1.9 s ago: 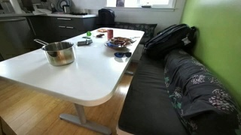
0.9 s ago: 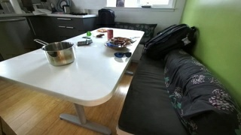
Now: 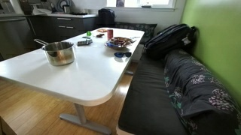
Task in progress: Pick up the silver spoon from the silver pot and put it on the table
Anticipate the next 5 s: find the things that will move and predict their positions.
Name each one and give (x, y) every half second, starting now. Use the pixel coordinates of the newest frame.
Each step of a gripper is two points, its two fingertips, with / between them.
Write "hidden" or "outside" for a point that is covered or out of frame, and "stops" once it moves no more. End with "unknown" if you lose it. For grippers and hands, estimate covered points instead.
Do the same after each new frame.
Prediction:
gripper: (28, 12)/(29, 15) (28, 30)/(19, 34) (34, 33)/(20, 35) (47, 31)/(33, 30) (60, 30)/(46, 31) (64, 32)/(49, 34) (67, 44)/(53, 45) (66, 49)/(52, 50) (69, 52)/(59, 53) (67, 54)/(64, 54) (64, 46)/(62, 46)

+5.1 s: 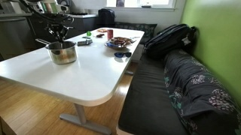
silver spoon: (62, 50) (70, 31) (80, 28) (93, 30) (94, 42) (93, 43) (89, 60) (90, 68) (93, 71) (101, 71) (104, 74)
gripper: (63, 42)/(61, 42) (71, 22)/(69, 22) (77, 11)/(75, 11) (96, 19)/(94, 19) (100, 34)/(99, 34) (99, 34)/(97, 35) (95, 54)/(93, 54) (96, 65)/(94, 64) (99, 67)/(97, 67) (108, 67)/(106, 66) (110, 70)/(108, 69)

